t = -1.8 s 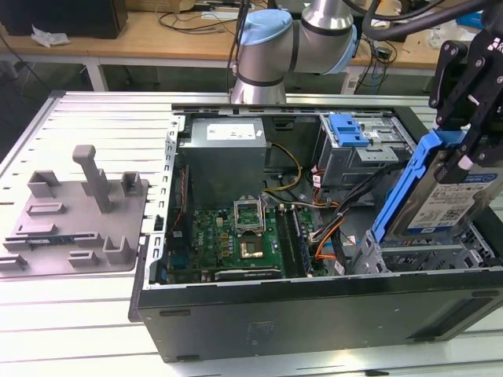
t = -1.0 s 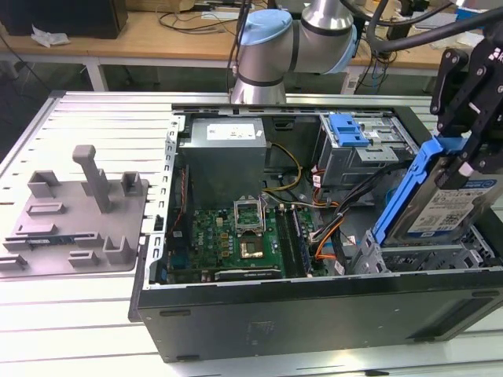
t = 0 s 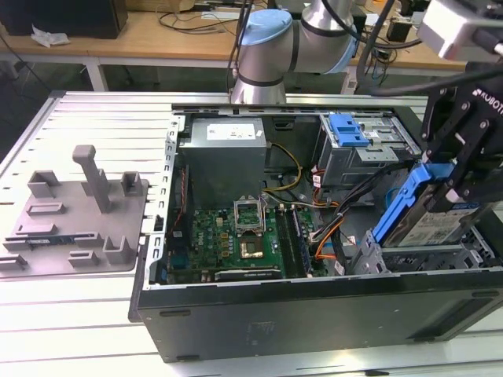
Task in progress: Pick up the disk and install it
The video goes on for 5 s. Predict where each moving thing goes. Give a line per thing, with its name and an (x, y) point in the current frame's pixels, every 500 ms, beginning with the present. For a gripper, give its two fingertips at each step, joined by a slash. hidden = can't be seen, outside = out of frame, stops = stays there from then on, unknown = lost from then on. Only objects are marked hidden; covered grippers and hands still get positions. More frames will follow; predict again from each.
hard disk in blue caddy: (431, 211) (428, 217) (425, 222) (421, 228) (418, 235) (414, 242) (410, 249) stops
gripper: (421, 187)/(433, 207) (417, 197)/(429, 217) (415, 200)/(427, 221) (414, 198)/(428, 223) (411, 191)/(430, 224) (410, 187)/(432, 224) (410, 187)/(432, 225) (410, 187)/(432, 225) (410, 187)/(432, 225) (405, 180)/(427, 214) (407, 174)/(429, 204)

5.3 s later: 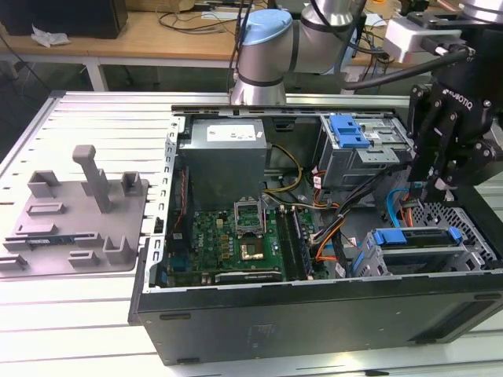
gripper: (413, 177)/(430, 199) (417, 180)/(429, 198) (414, 179)/(425, 196) (408, 166)/(419, 180) (420, 160)/(432, 174) (426, 165)/(438, 178) (427, 166)/(440, 177) (423, 159)/(435, 167) (422, 162)/(433, 171) (424, 169)/(434, 177) (421, 171)/(431, 179)

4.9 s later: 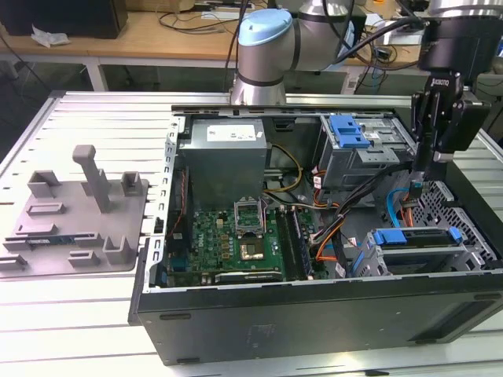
gripper: (421, 170)/(432, 178) (417, 172)/(428, 179) (413, 175)/(423, 181) (413, 175)/(423, 182) (413, 177)/(421, 182) (415, 179)/(423, 183) (415, 182)/(423, 186) (416, 182)/(425, 186) (420, 183)/(420, 183) stops

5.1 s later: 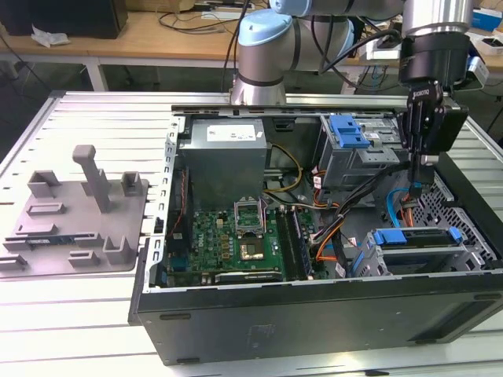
gripper: (418, 181)/(420, 182) (417, 182)/(422, 184) (417, 183)/(422, 185) (418, 185)/(421, 185) (420, 185)/(422, 186) (424, 187)/(426, 188) (422, 190)/(424, 191) (424, 194)/(426, 195) stops

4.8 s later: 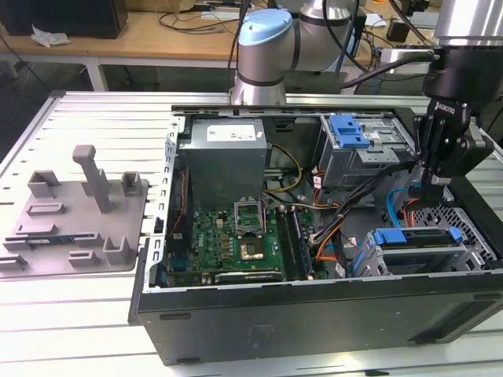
power connector with orange wires: (420, 205) (420, 205) (422, 206) (423, 207) (424, 208) (425, 210) (426, 212) (428, 214) (429, 215) stops
gripper: (426, 195)/(428, 197) (426, 196)/(428, 198) (427, 197)/(429, 200) (427, 199)/(429, 201) (428, 200)/(431, 202) (429, 202)/(432, 204) (432, 207)/(434, 210) (433, 209)/(435, 212) (433, 206)/(435, 209) (436, 212)/(439, 215) (436, 213)/(438, 216)

